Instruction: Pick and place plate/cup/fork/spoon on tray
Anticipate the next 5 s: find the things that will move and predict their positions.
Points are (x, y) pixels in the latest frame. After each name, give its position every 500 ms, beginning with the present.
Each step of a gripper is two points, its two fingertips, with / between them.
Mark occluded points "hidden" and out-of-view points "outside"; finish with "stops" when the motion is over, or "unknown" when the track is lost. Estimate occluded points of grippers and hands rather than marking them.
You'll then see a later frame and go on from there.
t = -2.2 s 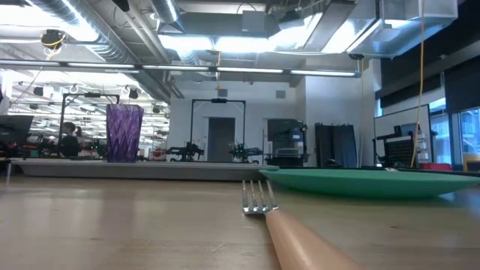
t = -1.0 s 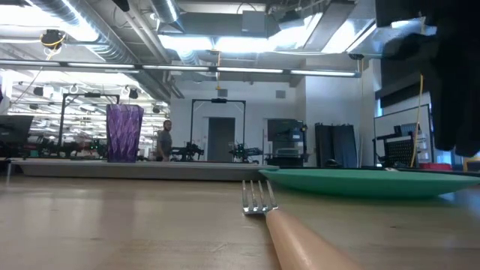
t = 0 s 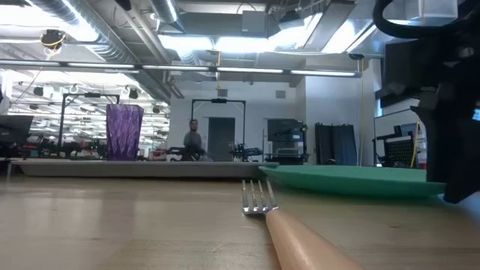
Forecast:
green plate: (369, 181) (380, 166) (391, 151) (369, 137) (299, 124) (228, 111) (191, 119) (176, 140) (164, 158) (164, 159) (164, 163)
robot's right gripper: (452, 202)/(435, 191) (416, 189)/(415, 188) (422, 136)/(422, 136) (392, 110)/(392, 110) (336, 94)/(336, 94) (228, 80)/(228, 80) (204, 118)/(204, 118) (189, 152)/(189, 152) (187, 160)/(187, 159) (193, 155)/(192, 151) (196, 143)/(195, 140)

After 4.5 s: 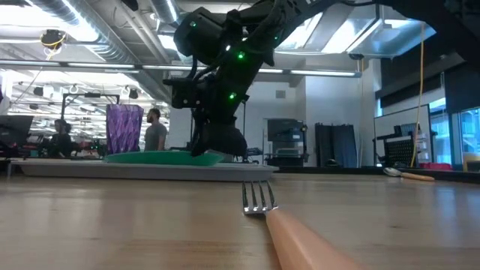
robot's right gripper: (193, 155)/(192, 151) (196, 143)/(195, 140) (244, 86)/(245, 86) (315, 68)/(319, 69) (320, 66)/(324, 67) (326, 60)/(330, 61) (334, 51)/(339, 53) (337, 48)/(342, 49) (338, 36)/(342, 37) (378, 70)/(382, 72) (373, 79)/(378, 80)

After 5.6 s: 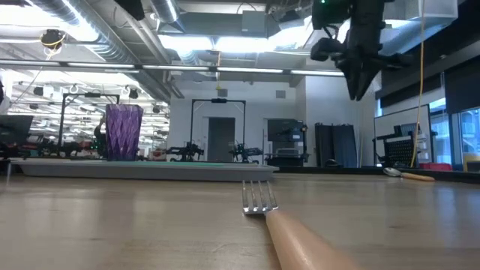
fork with peach handle: (291, 232) (291, 232) (291, 232) (291, 232) (291, 232) (291, 232) (291, 232) (291, 232) (291, 232) (341, 153) (330, 132)
robot's right gripper: (352, 100)/(357, 101) (340, 76)/(346, 79) (336, 49)/(342, 56) (305, 48)/(305, 49) (286, 59)/(294, 71) (273, 55)/(284, 68) (261, 72)/(271, 82) (260, 114)/(268, 121) (260, 153)/(267, 160) (262, 178)/(269, 184) (256, 190)/(263, 196)

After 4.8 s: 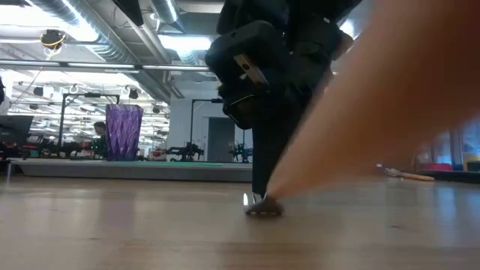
fork with peach handle: (371, 105) (268, 172) (165, 239) (161, 240) (161, 240) (161, 240) (167, 240) (211, 241) (263, 243) (263, 243) (273, 191)
robot's right gripper: (258, 191)/(265, 196) (256, 190)/(263, 196) (259, 194)/(259, 194) (258, 152)/(258, 153) (257, 19)/(259, 20) (288, 8)/(289, 9) (182, 174)/(183, 175) (243, 208)/(246, 209) (279, 202)/(281, 202) (336, 157)/(338, 158) (376, 208)/(378, 208)

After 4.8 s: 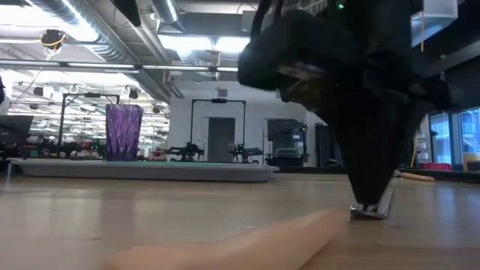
fork with peach handle: (263, 243) (291, 153) (323, 207) (330, 206) stops
robot's right gripper: (368, 200)/(370, 200) (375, 204)/(376, 203) (368, 189)/(369, 189) (320, 94)/(322, 95) (323, 66)/(337, 68) (338, 133)/(363, 131) (336, 171)/(359, 171) (324, 171)/(344, 171) (347, 171)/(368, 170) (349, 195)/(371, 196) (352, 211)/(374, 211)

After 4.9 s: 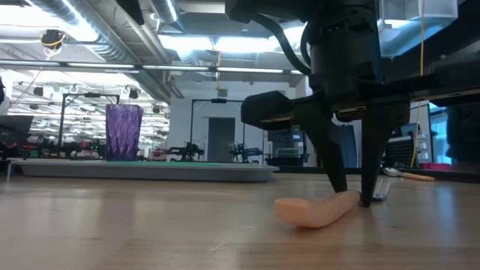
fork with peach handle: (328, 207) (328, 207) (339, 209) (363, 212) (371, 207) (340, 167) (301, 126) (255, 133) (245, 147) (235, 161) hidden
robot's right gripper: (352, 210)/(374, 211) (354, 213)/(376, 214) (355, 214)/(376, 214) (359, 214)/(367, 214) (347, 201)/(353, 201) (311, 167)/(316, 167) (277, 126)/(281, 126) (238, 128)/(240, 128) (229, 142)/(231, 142) (230, 163)/(232, 163) (231, 164)/(236, 165)

